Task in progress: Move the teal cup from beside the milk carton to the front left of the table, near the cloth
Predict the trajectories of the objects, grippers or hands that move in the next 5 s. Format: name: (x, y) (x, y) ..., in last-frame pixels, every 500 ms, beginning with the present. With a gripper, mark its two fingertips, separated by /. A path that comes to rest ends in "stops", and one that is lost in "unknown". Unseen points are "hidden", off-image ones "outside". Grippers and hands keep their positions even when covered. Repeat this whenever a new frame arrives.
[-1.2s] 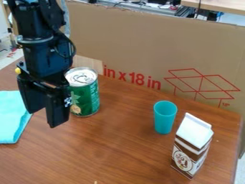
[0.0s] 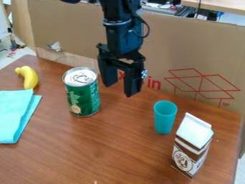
teal plastic cup: (165, 117) (165, 117) (164, 117) (163, 116) (161, 115) (150, 113) (133, 111) (83, 133) (62, 145) (44, 154) (38, 154)
black robot gripper: (111, 84)/(131, 95) (131, 94)/(151, 106) (144, 102)/(162, 113) (145, 105)/(160, 112) (146, 108)/(157, 111) (136, 107)/(145, 108) (121, 103)/(127, 104) (71, 126)/(77, 127) (51, 139)/(57, 140) (32, 149)/(38, 150) (34, 134)/(47, 141)

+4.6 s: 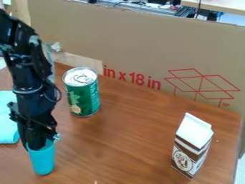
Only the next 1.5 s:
teal plastic cup: (41, 154) (38, 154) (35, 154) (35, 154)
black robot gripper: (29, 149)/(35, 149) (35, 130)/(51, 139) (53, 123)/(74, 140) (87, 135)/(109, 158)

